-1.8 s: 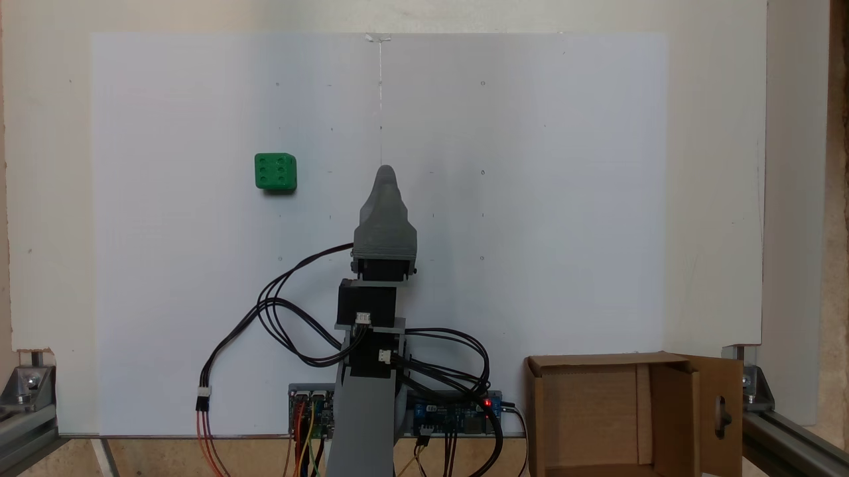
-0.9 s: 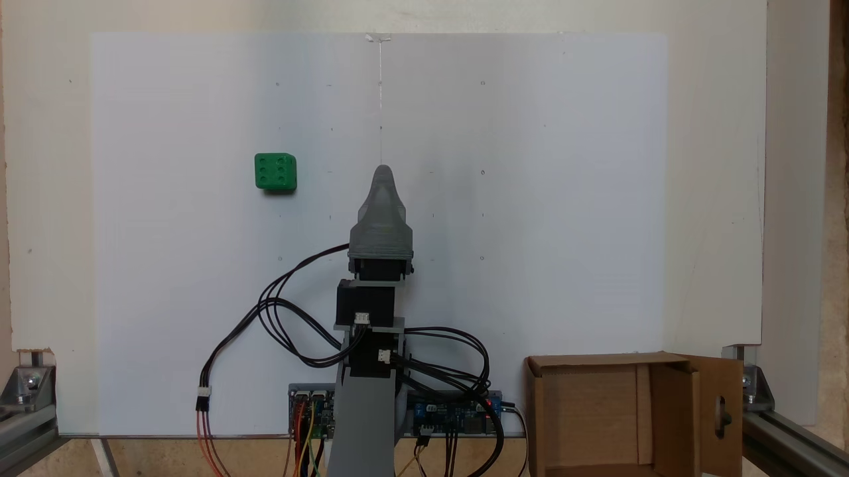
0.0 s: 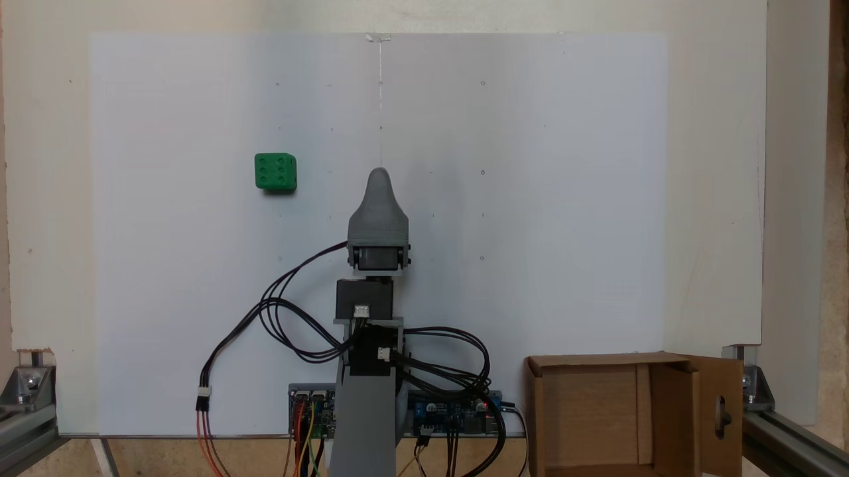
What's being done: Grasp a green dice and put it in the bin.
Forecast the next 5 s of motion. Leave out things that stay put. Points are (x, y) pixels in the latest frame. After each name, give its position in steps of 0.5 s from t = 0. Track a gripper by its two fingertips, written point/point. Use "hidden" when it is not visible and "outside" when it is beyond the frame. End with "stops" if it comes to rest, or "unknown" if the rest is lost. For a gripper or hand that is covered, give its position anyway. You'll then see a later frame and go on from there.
gripper: (375, 174)/(374, 176) (373, 115)/(372, 147) (346, 162)/(350, 213) (305, 170)/(309, 231) (257, 137)/(258, 200) (254, 134)/(253, 196) (264, 136)/(261, 193) (263, 133)/(260, 188) (273, 146)/(270, 199) (276, 138)/(271, 190) (284, 137)/(276, 189)

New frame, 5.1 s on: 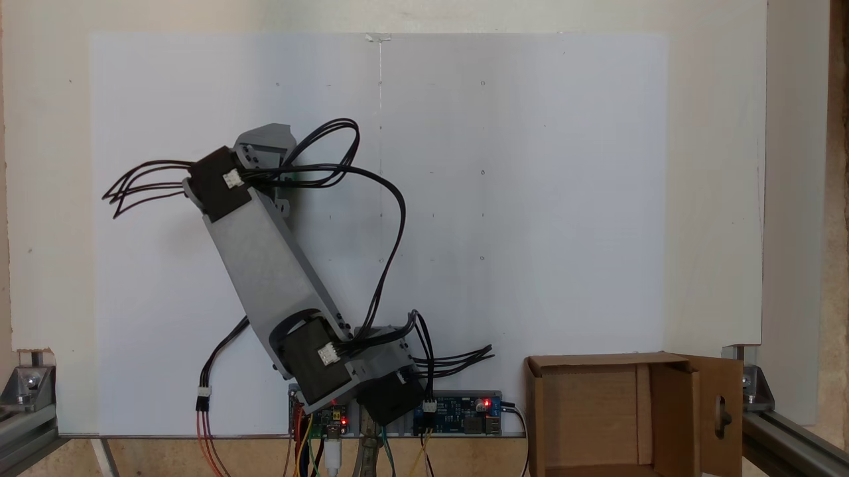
gripper: (283, 139)/(276, 190) (274, 139)/(268, 191) (277, 141)/(271, 191) (278, 143)/(273, 192) (282, 142)/(276, 189) (284, 150)/(279, 196) (286, 154)/(281, 195) (284, 164)/(280, 195) (288, 175)/(284, 200) (281, 185)/(278, 212) (316, 210)/(311, 239)

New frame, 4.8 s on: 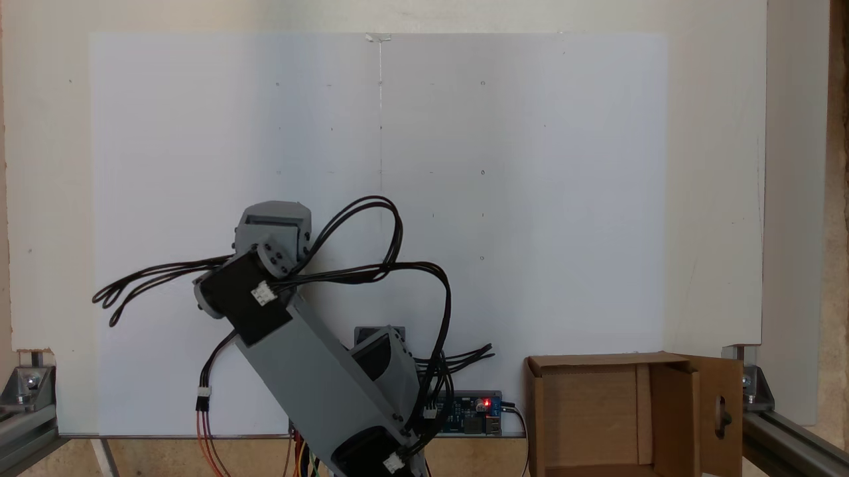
green dice: hidden hidden hidden (641, 408) (624, 440) (616, 431) (584, 390) (578, 401) stops
gripper: (286, 215)/(284, 244) (402, 194)/(391, 222) (589, 265)/(561, 282) (685, 429)/(650, 430) (654, 440)/(624, 443) (670, 438)/(622, 443) (718, 380)/(650, 396) (521, 135)/(487, 191) (331, 135)/(344, 185) (377, 114)/(380, 147) (375, 119)/(380, 127)

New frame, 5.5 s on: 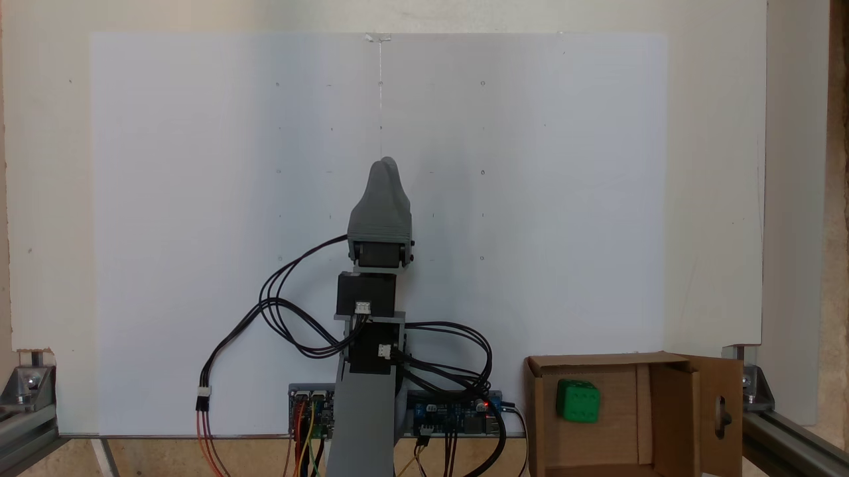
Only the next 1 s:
gripper: (377, 168)/(381, 166) (377, 189)/(381, 183) (377, 189)/(381, 183)

